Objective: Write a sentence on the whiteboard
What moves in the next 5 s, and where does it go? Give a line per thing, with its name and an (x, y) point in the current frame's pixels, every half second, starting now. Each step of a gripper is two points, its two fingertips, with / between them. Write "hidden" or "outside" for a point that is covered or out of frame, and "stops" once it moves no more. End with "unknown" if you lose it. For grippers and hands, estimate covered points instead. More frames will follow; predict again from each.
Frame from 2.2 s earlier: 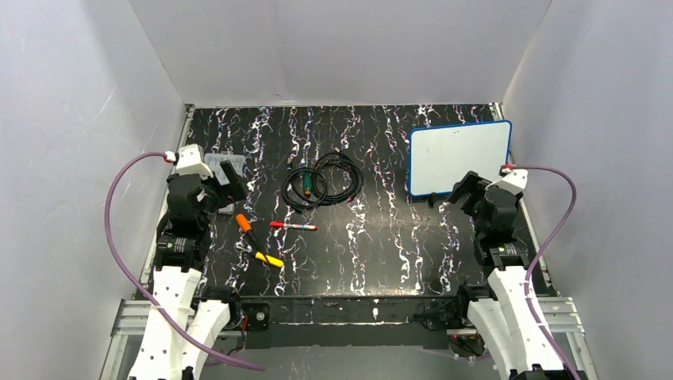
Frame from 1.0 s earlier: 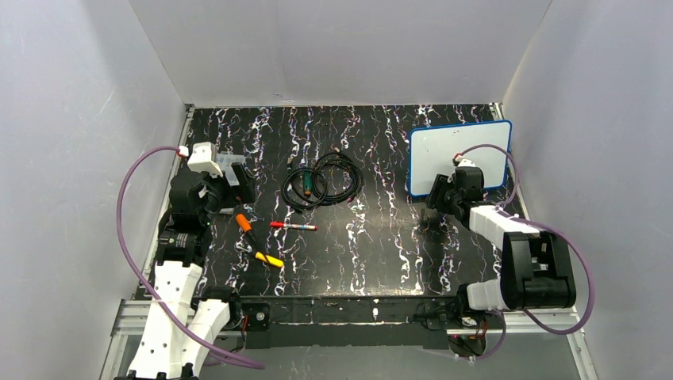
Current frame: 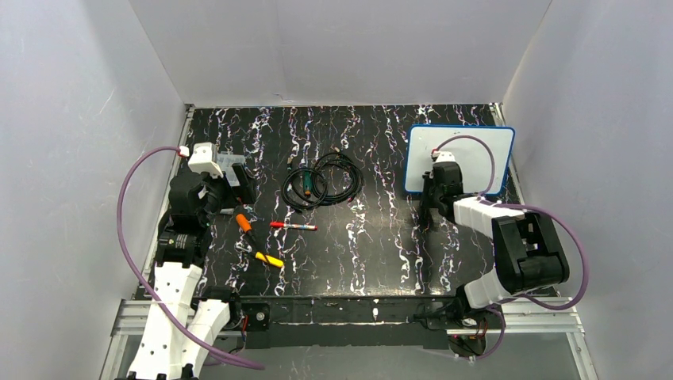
blue-framed whiteboard: (459, 160) (438, 172) (430, 179) stops
white marker pen: (296, 226) (296, 226) (296, 226) (296, 226) (296, 226) (293, 228) (292, 228) (319, 228) (334, 249) (339, 264) (338, 259)
red marker cap: (277, 224) (277, 224) (277, 224) (277, 224) (277, 224) (274, 227) (274, 225) (300, 219) (313, 243) (316, 264) (315, 264)
robot's left gripper: (225, 183)/(255, 179) (225, 183)/(256, 179) (225, 183)/(256, 179) (227, 183)/(257, 180) (230, 185)/(260, 183) (232, 186)/(262, 184) (235, 186)/(264, 185) (276, 194)/(300, 204) (311, 231)/(322, 259) (323, 263)/(325, 276) (325, 272)/(325, 275)
robot's right gripper: (423, 196)/(428, 197) (405, 210)/(409, 211) (390, 215)/(399, 216) (357, 238)/(370, 233) (314, 232)/(323, 223) (304, 235)/(311, 223) (306, 231)/(308, 228) (332, 235)/(332, 235) (355, 254)/(356, 254) (359, 266)/(359, 266) (352, 268)/(358, 256)

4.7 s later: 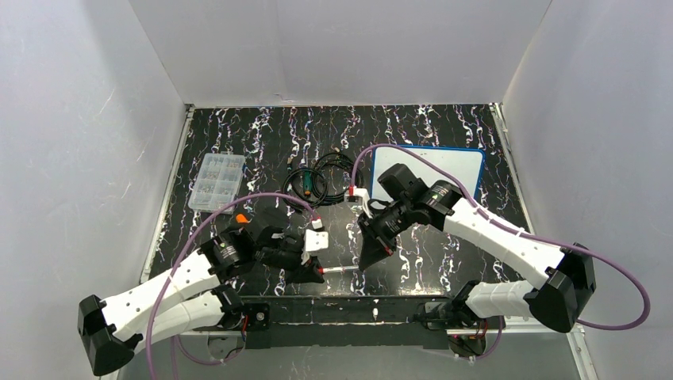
white marker pen: (340, 269) (337, 253) (335, 231) (336, 238) (338, 248) (340, 254) (340, 253) (352, 245) (375, 221) (401, 199) (414, 189)
red marker cap: (317, 271) (314, 259) (312, 243) (314, 246) (316, 253) (318, 258) (318, 258) (312, 247) (308, 230) (303, 232) (309, 243)
robot's left gripper: (325, 277)/(325, 278) (323, 264)/(324, 267) (321, 248)/(322, 250) (324, 251)/(324, 254) (326, 263)/(326, 265) (326, 266)/(326, 268) (327, 267)/(327, 270) (321, 253)/(321, 255) (313, 235)/(314, 237) (308, 232)/(310, 233) (303, 237)/(314, 237)
robot's right gripper: (360, 267)/(360, 267) (347, 263)/(354, 250) (342, 231)/(348, 225) (338, 232)/(341, 229) (339, 252)/(340, 249) (342, 258)/(342, 256) (341, 257)/(342, 256) (357, 246)/(357, 244) (377, 226)/(378, 225) (403, 203)/(406, 202) (414, 195)/(417, 194)

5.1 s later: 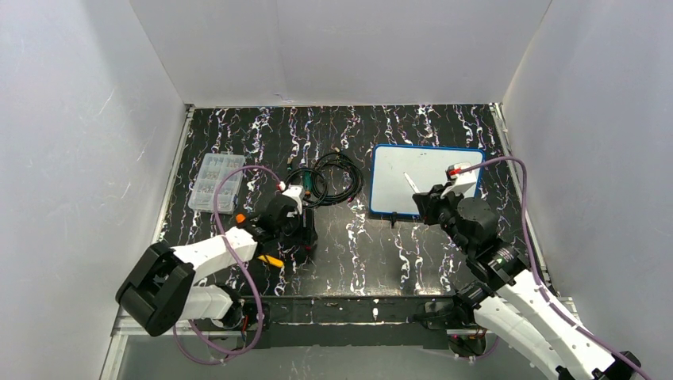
white marker pen: (415, 188) (411, 187) (398, 178) (392, 171) (396, 171) (399, 171) (395, 172) (395, 175) (395, 180) (399, 177) (399, 175)
red marker cap: (310, 245) (326, 241) stops
robot's left gripper: (301, 236)/(316, 236) (301, 193)/(323, 195) (289, 191)/(312, 197) stops
robot's right gripper: (415, 194)/(418, 194) (412, 192)/(415, 192) (394, 180)/(397, 179) (391, 176)/(394, 176) (393, 176)/(396, 175) (399, 176)/(403, 175) (396, 177)/(399, 177) (396, 178)/(399, 178) (394, 187)/(397, 186) (401, 182)/(404, 182) (400, 181)/(403, 180)

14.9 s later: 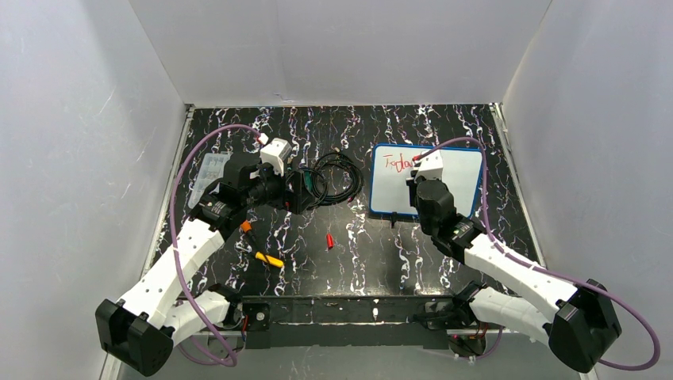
white marker pen: (412, 176) (415, 181) (417, 180) (417, 179) (414, 185) (417, 182) (427, 172) stops
robot's right gripper: (417, 179)/(420, 179) (419, 185)/(422, 185) (422, 183)/(425, 183) (422, 181)/(425, 180) (418, 186)/(421, 185) (413, 193)/(416, 193) (429, 175)/(432, 175) stops

